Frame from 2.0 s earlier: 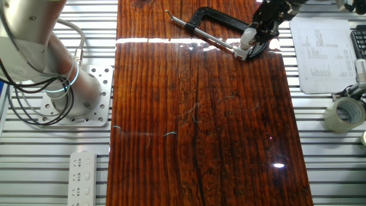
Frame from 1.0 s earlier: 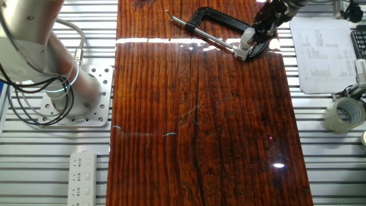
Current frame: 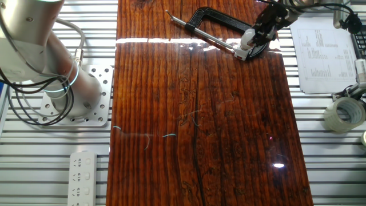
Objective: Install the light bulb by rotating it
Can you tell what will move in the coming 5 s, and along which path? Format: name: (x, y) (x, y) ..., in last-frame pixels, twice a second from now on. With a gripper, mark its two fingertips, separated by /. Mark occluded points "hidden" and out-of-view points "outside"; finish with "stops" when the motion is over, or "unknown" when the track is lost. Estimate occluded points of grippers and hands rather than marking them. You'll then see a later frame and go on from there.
gripper: (251, 33)/(249, 44) (252, 31)/(250, 46) (252, 23)/(253, 48) (248, 22)/(257, 42) (245, 20)/(262, 37) (244, 27)/(260, 34) (240, 32)/(263, 37) (239, 34)/(262, 39) (242, 35)/(259, 39) (244, 35)/(256, 39) (244, 34)/(256, 40)

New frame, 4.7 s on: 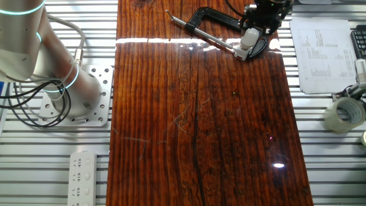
gripper: (244, 35)/(256, 39) (244, 34)/(256, 40) (246, 33)/(254, 42) (247, 32)/(253, 42) (248, 30)/(253, 45) (249, 22)/(254, 40) (247, 20)/(258, 38) (245, 24)/(259, 35) (243, 29)/(259, 34) (241, 32)/(258, 35) (242, 34)/(255, 36)

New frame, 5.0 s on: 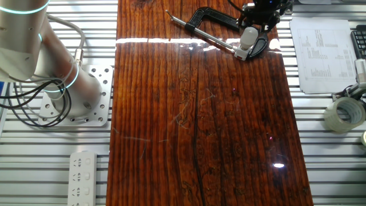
gripper: (242, 34)/(255, 36) (243, 33)/(255, 37) (244, 34)/(256, 38) (245, 34)/(256, 41) (247, 33)/(257, 41) (248, 32)/(256, 42) (248, 33)/(255, 42) (249, 33)/(255, 43) (250, 33)/(254, 43) stops

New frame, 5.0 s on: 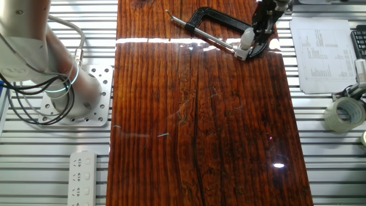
gripper: (252, 33)/(253, 45) (251, 28)/(255, 46) (248, 22)/(261, 45) (246, 28)/(260, 40) (243, 29)/(259, 37) (242, 32)/(255, 36) (243, 32)/(255, 37) (243, 32)/(255, 37) (244, 31)/(254, 39) (246, 31)/(254, 41) (248, 32)/(254, 42)

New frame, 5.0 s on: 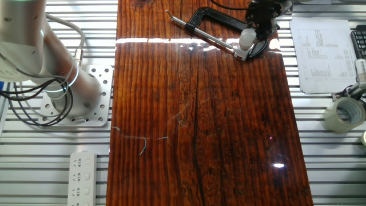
gripper: (248, 32)/(254, 42) (250, 32)/(254, 43) (251, 32)/(253, 43) (252, 32)/(252, 43) (252, 29)/(255, 45) (250, 18)/(261, 44) (245, 21)/(261, 38) (240, 24)/(261, 36) (233, 30)/(256, 37) (234, 34)/(257, 39) (237, 36)/(254, 40)

